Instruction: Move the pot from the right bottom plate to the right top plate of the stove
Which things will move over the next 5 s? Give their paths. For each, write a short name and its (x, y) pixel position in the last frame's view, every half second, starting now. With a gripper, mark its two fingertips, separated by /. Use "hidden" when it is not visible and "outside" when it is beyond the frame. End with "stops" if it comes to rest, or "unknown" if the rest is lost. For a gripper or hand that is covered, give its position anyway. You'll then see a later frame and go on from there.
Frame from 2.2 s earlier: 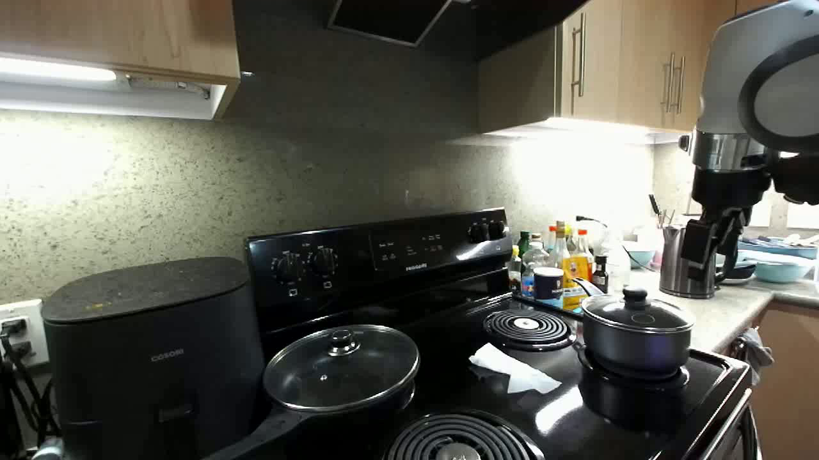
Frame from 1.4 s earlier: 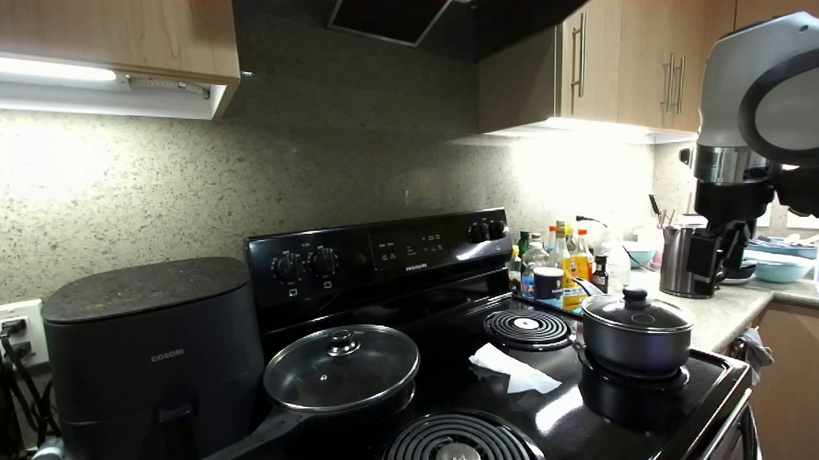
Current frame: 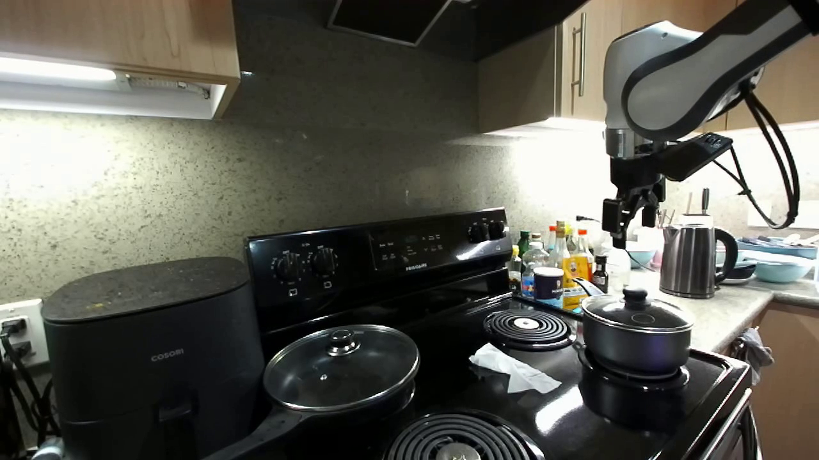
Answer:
dark saucepan with glass lid: (635, 331) (635, 331) (635, 331) (635, 331) (635, 331) (635, 331) (637, 331) (641, 331) (634, 325) (619, 321) (603, 322)
gripper: (648, 228)/(620, 248) (633, 232)/(602, 249) (613, 255)/(579, 271) (612, 261)/(577, 275) (619, 279)/(584, 292) (622, 281)/(587, 294) (618, 297)/(583, 308) (608, 306)/(590, 313) (603, 302)/(596, 305) (576, 288)/(576, 288) (555, 292)/(555, 292)

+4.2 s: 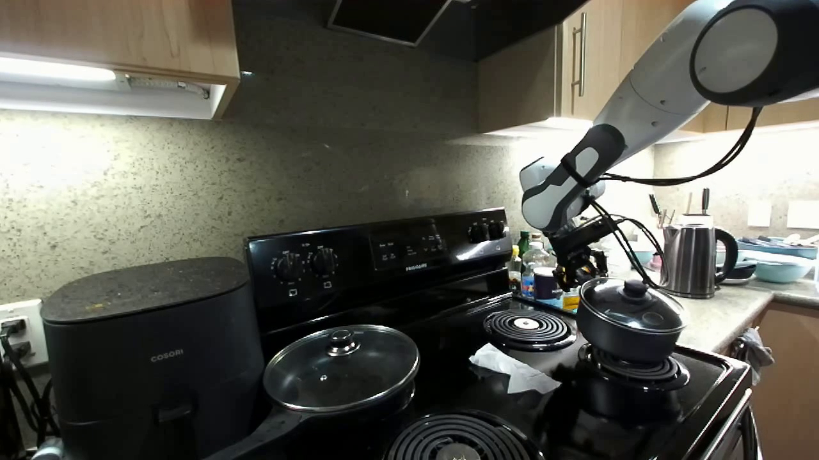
dark saucepan with glass lid: (628, 321) (612, 321) (596, 322) (587, 322) (583, 323) stops
gripper: (591, 292)/(591, 292) (568, 289)/(568, 289) (546, 293)/(546, 293) (545, 293)/(545, 293) (519, 290)/(519, 290) (503, 286)/(500, 290) (509, 283)/(498, 296) (525, 279)/(501, 299) (541, 284)/(516, 305) (533, 300)/(511, 316) (531, 304)/(520, 311)

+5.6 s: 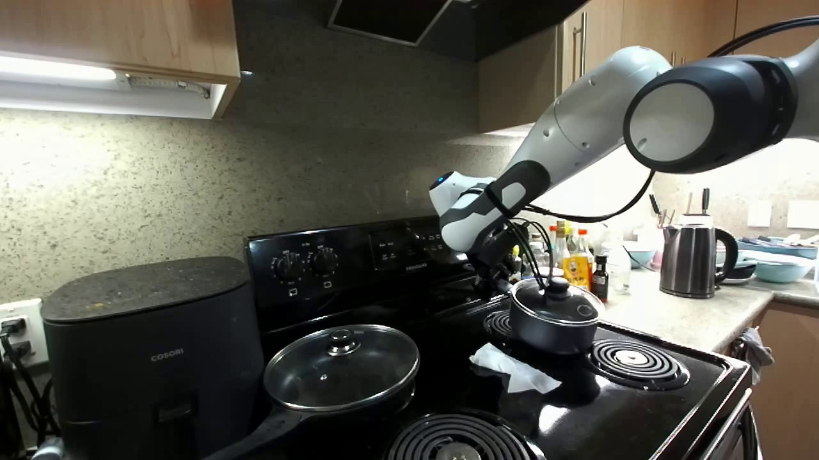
gripper: (507, 295)/(507, 295) (486, 289)/(486, 289) (503, 281)/(494, 293) (521, 269)/(504, 292) (532, 253)/(512, 277) (568, 245)/(544, 272) (573, 246)/(549, 273) (554, 247)/(532, 274) (513, 241)/(498, 273) (516, 252)/(507, 284) (520, 271)/(509, 303)

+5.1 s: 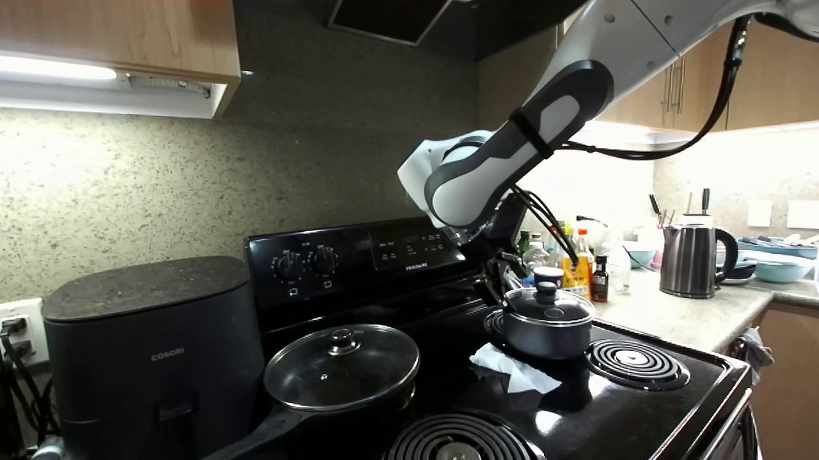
gripper: (524, 279)/(513, 311) (553, 329)/(539, 364) (539, 341)/(523, 373) (537, 337)/(521, 367) (513, 307)/(499, 337) (554, 273)/(539, 305) (625, 294)/(605, 330) (611, 293)/(591, 327) (631, 293)/(608, 321) (616, 317)/(595, 341) (604, 319)/(584, 343)

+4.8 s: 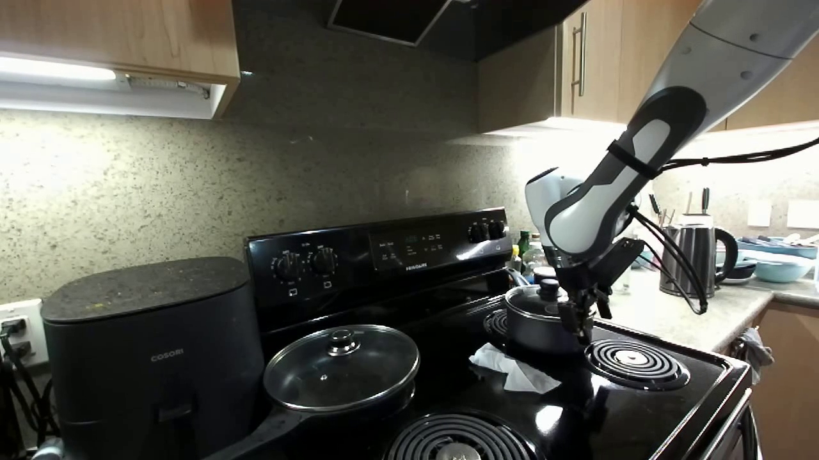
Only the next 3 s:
dark saucepan with glass lid: (548, 317) (544, 314) (537, 312) (532, 311) stops
gripper: (607, 319)/(586, 344) (599, 315)/(580, 339) (590, 307)/(570, 330) (581, 305)/(562, 327) (576, 305)/(556, 326) (606, 284)/(585, 305) (615, 255)/(591, 275)

